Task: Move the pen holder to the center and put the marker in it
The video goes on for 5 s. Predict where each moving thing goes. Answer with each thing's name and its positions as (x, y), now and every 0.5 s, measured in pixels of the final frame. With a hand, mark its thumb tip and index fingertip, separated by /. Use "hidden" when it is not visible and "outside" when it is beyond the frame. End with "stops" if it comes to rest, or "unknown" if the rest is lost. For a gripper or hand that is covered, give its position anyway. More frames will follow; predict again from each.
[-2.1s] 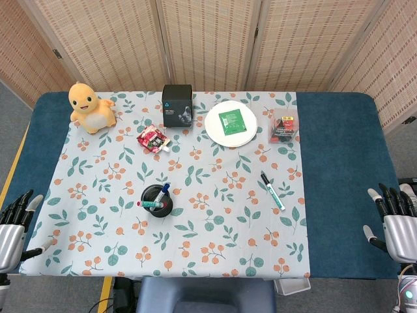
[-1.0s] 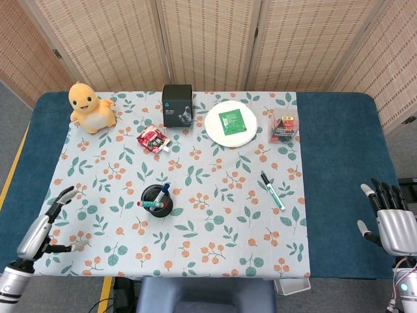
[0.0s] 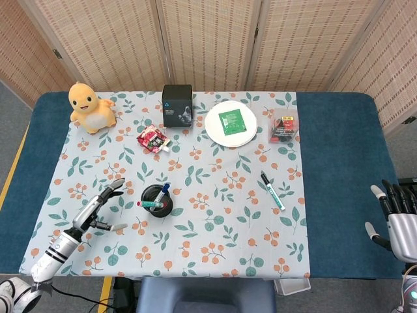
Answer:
black pen holder: (157, 201) (157, 201) (157, 201) (157, 201) (158, 201) (157, 201) (163, 198) (183, 196) (199, 194) (205, 195) (207, 198)
left robot hand: (127, 225)/(124, 180) (137, 221)/(137, 178) (150, 219)/(151, 177) (160, 217)/(161, 176) (167, 215)/(168, 176) (167, 212)/(167, 179) (173, 210)/(171, 179) (194, 208)/(192, 177) (210, 206)/(210, 176) (216, 207)/(217, 175) (217, 213)/(219, 175)
right robot hand: (367, 223)/(372, 186) (370, 223)/(377, 186) (374, 222)/(382, 185) (379, 223)/(388, 186) (384, 222)/(396, 185) (385, 222)/(396, 185) (383, 223)/(394, 185) (382, 225)/(392, 187) (386, 226)/(396, 188) stops

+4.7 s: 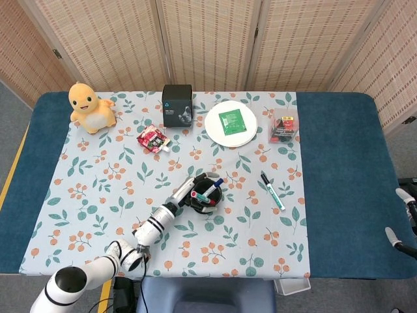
left robot hand: (216, 209)/(219, 175) (217, 215)/(220, 174) (204, 211)/(207, 167) (162, 213)/(165, 165) (105, 225)/(96, 178) (59, 234)/(41, 189) (58, 233)/(39, 188) (56, 232)/(36, 186) (54, 230)/(35, 184) (55, 226)/(35, 181) (55, 223)/(35, 179)
right robot hand: (386, 228)/(397, 189) (388, 228)/(398, 189) (386, 227)/(396, 189) (382, 227)/(392, 189) (351, 216)/(352, 185) (321, 209)/(316, 184) (303, 212)/(297, 189) (296, 209)/(287, 188) (295, 208)/(284, 191) (290, 206)/(276, 196) (285, 204)/(273, 200)

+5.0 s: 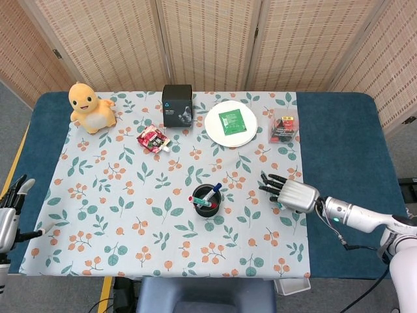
marker with black cap: (273, 191) (273, 191) (273, 191) (274, 189) (280, 188) (285, 186) (280, 181) (257, 185) (232, 181) (212, 190) (212, 199)
left robot hand: (55, 223)/(35, 179) (54, 222)/(35, 179) (53, 220)/(33, 177) (51, 220)/(31, 177) (50, 220)/(31, 177) (50, 220)/(30, 177) (51, 219)/(31, 177) (50, 218)/(28, 177) (48, 218)/(25, 175) (46, 218)/(22, 175) (44, 218)/(19, 175)
right robot hand: (285, 204)/(273, 200) (285, 204)/(274, 200) (281, 203)/(274, 200) (281, 200)/(274, 199) (285, 200)/(278, 200) (287, 201)/(279, 200) (281, 196)/(275, 192) (259, 191)/(251, 185) (233, 185)/(225, 179) (216, 196)/(207, 189) (221, 205)/(207, 175)

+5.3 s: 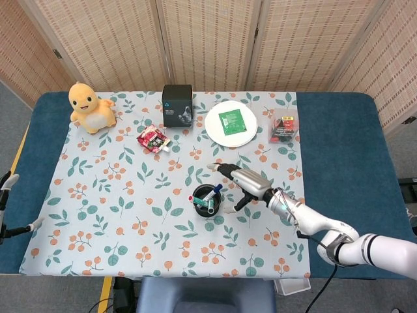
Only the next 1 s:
left robot hand: (44, 218)/(18, 175) (44, 221)/(22, 177) (48, 229)/(35, 184)
right robot hand: (224, 210)/(208, 166) (273, 186)/(258, 142) (366, 211)/(373, 168)

